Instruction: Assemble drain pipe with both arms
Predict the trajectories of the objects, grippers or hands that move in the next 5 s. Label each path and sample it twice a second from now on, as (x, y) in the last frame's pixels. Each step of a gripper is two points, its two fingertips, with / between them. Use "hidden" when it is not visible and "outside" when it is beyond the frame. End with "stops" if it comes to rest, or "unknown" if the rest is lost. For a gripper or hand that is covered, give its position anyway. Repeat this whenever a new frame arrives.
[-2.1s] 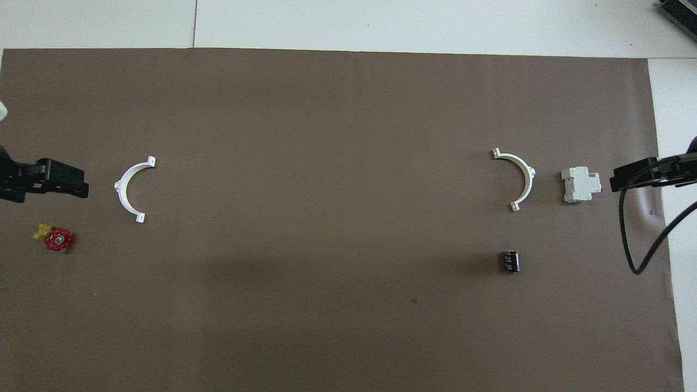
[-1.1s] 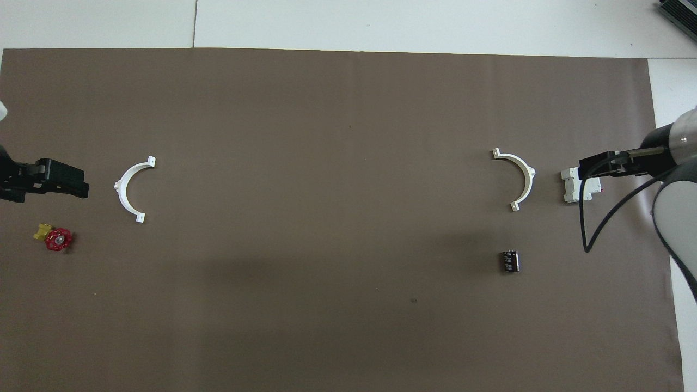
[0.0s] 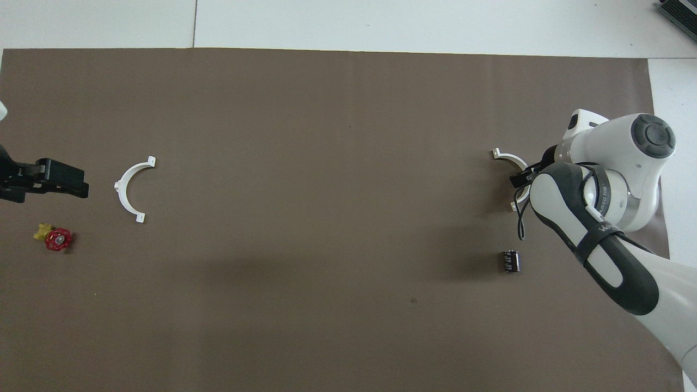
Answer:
white half-ring pipe clamp: (514, 180) (514, 179) (498, 176) (436, 172) (384, 184) (360, 192) stops
robot's left gripper: (78, 188)/(17, 194) (78, 188)/(17, 194) (78, 188)/(17, 194) (78, 188)/(17, 194) (78, 188)/(17, 194) (78, 188)/(17, 194) (78, 188)/(17, 194) (78, 188)/(17, 194) (76, 192)/(16, 198) (69, 182)/(15, 194) (116, 175)/(72, 190)
robot's right gripper: (544, 163)/(515, 178) (536, 167)/(522, 175) (531, 161)/(523, 163) (451, 170)/(442, 171) (395, 184)/(387, 185) (375, 192)/(367, 192) (375, 194)/(365, 194) (411, 176)/(372, 174) (526, 151)/(480, 147) (616, 172)/(566, 167) (684, 186)/(623, 184)

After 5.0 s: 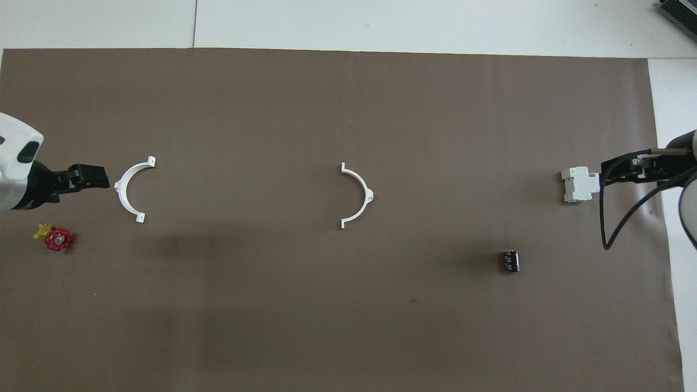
white half-ring pipe clamp: (134, 189) (134, 189) (134, 189) (134, 189) (136, 187) (170, 178) (224, 167) (290, 182) (311, 182) (320, 190) (319, 197)
robot's left gripper: (116, 175)/(72, 190) (130, 182)/(92, 199) (141, 185)/(105, 202) (145, 187)/(110, 203) (144, 190)/(118, 202) (139, 193)/(136, 194) (209, 174)/(207, 176) (300, 199)/(298, 201) (308, 193)/(306, 195) (319, 206)/(317, 208) (314, 213)/(311, 215)

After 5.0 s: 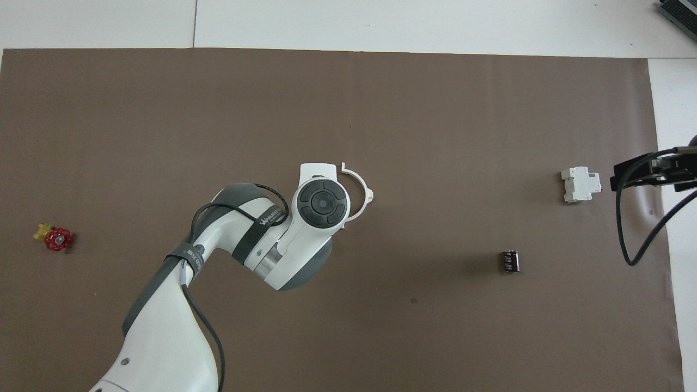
robot's left gripper: (314, 213)/(311, 215) (319, 207)/(317, 209) (319, 203)/(317, 205) (319, 203)/(317, 205) (321, 206)/(319, 208) (321, 206)/(319, 207) (321, 205)/(319, 207) (330, 198)/(313, 215) (335, 194)/(308, 220) (307, 180)/(274, 204) (157, 171)/(103, 192)

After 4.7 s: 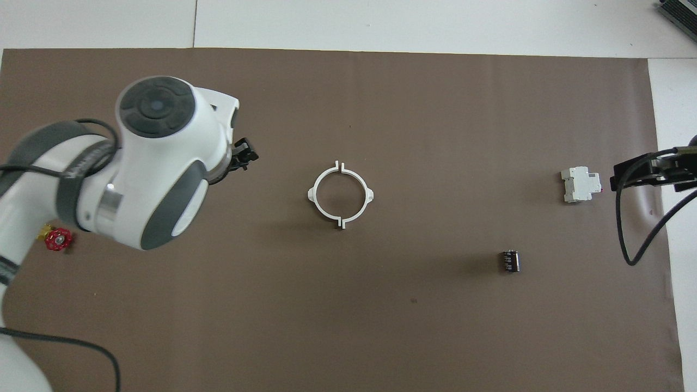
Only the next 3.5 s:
robot's left gripper: (240, 162)/(198, 185) (91, 190)/(29, 209) (78, 209)/(14, 220) (77, 216)/(15, 221) (79, 198)/(14, 204) (91, 197)/(27, 202) stops

